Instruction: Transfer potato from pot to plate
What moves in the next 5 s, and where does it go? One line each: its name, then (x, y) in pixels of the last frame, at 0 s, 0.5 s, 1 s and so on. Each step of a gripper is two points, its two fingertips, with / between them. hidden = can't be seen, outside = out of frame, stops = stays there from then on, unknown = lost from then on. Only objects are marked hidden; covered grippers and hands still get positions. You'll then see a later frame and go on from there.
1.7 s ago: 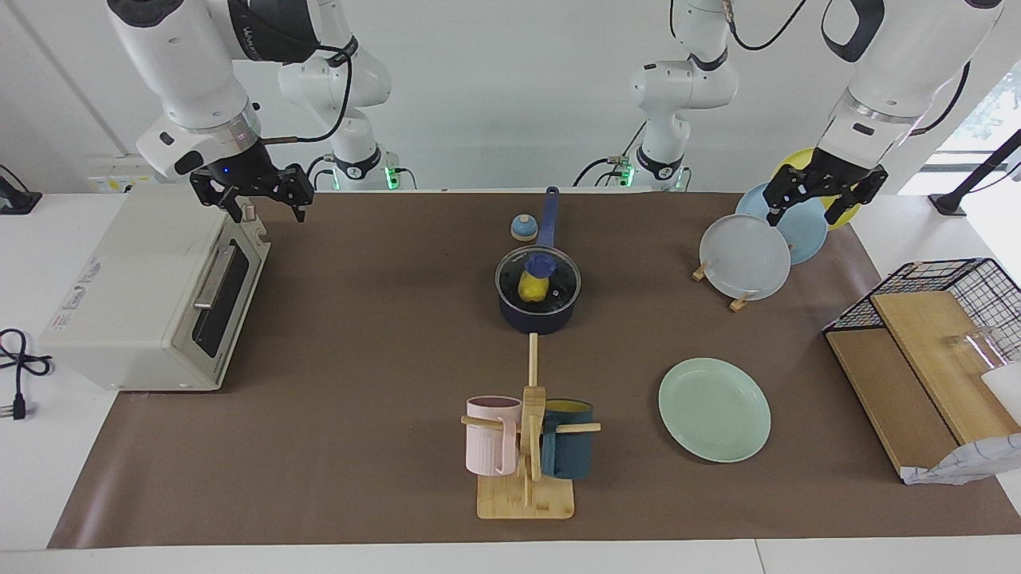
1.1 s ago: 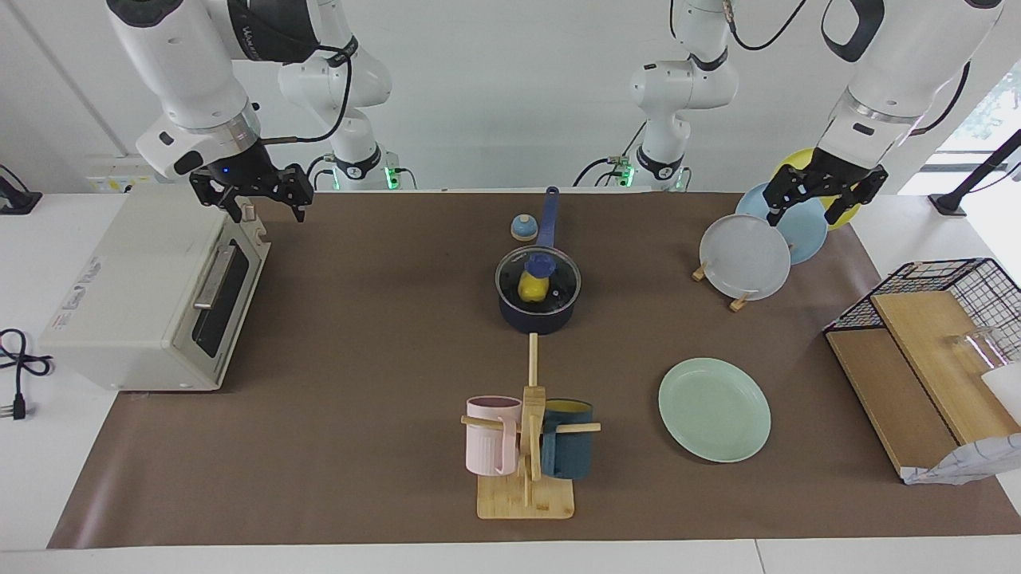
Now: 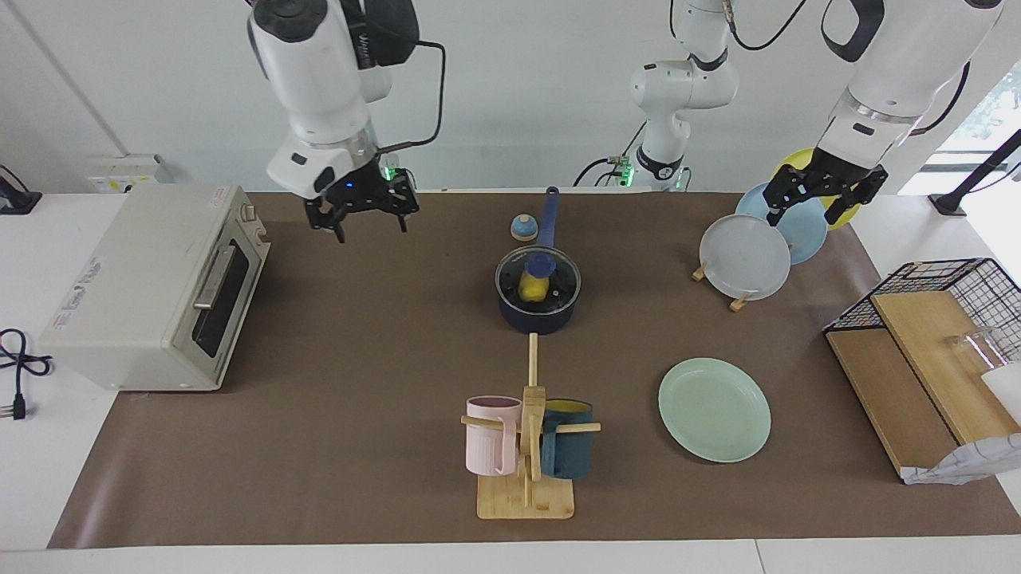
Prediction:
glass lid with blue knob: (538, 279) (538, 279) (538, 279) (538, 279) (535, 279) (525, 281) (424, 305) (319, 343) stops
robot's left gripper: (775, 223)/(830, 220) (775, 223)/(830, 220) (775, 223)/(830, 220) (775, 223)/(830, 220) (775, 223)/(830, 220) (775, 223)/(830, 220) (774, 223)/(829, 220) (762, 221)/(817, 220) (635, 223)/(686, 221) (530, 268)/(573, 267) (518, 275)/(559, 273)
robot's right gripper: (346, 238)/(402, 228) (488, 254)/(538, 245) (523, 269)/(566, 260) (521, 280)/(563, 271) (528, 280)/(555, 275) (513, 279)/(543, 273) (408, 303)/(441, 294) (301, 345)/(334, 333) (296, 341)/(326, 331) (290, 342)/(334, 327) (280, 308)/(333, 294)

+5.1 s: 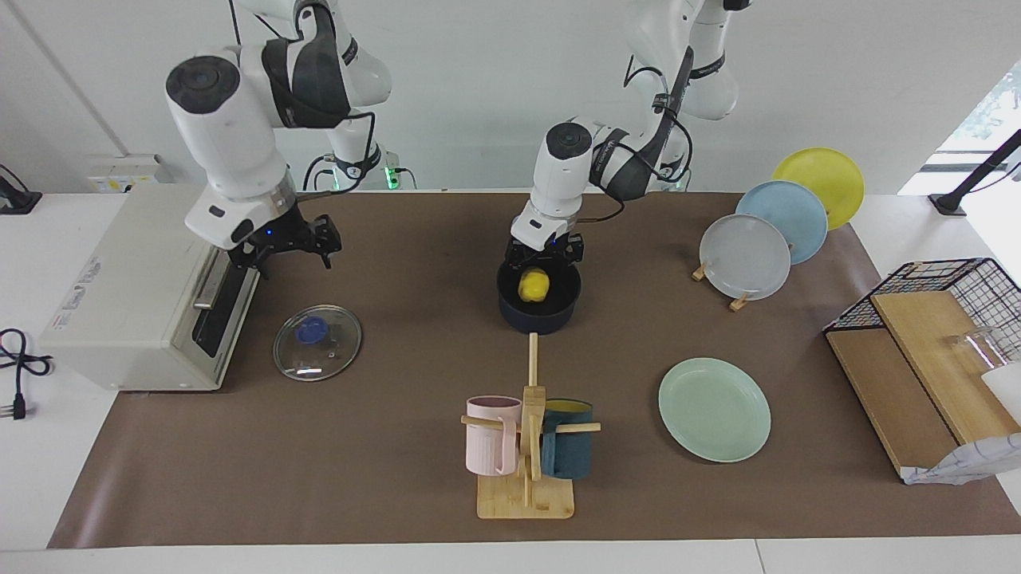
yellow potato: (533, 284) (533, 284) (533, 285) (531, 282) (584, 281) (697, 334) (702, 370) (704, 383) (708, 387) stops
robot's left gripper: (519, 278)/(559, 275) (513, 288)/(552, 283) (519, 289)/(545, 286) (516, 287)/(543, 282) (576, 282)/(605, 274) (687, 336)/(716, 329) (694, 381)/(722, 375) (691, 384)/(720, 379) (697, 387)/(726, 382) (698, 396)/(731, 391) (724, 358)/(772, 350)
robot's right gripper: (269, 275)/(325, 265) (252, 220)/(310, 215) (242, 229)/(300, 226) (240, 227)/(300, 224) (239, 224)/(298, 221) (235, 223)/(294, 221) stops

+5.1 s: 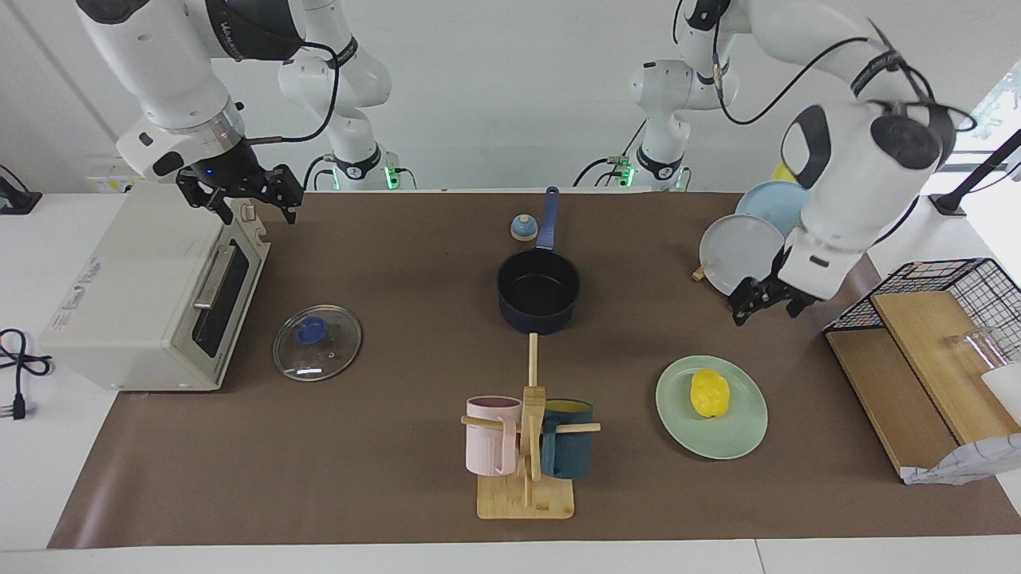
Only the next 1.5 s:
robot's left gripper: (744, 317)/(794, 308) (766, 212)/(819, 204) (757, 217)/(809, 210) (759, 214)/(812, 208)

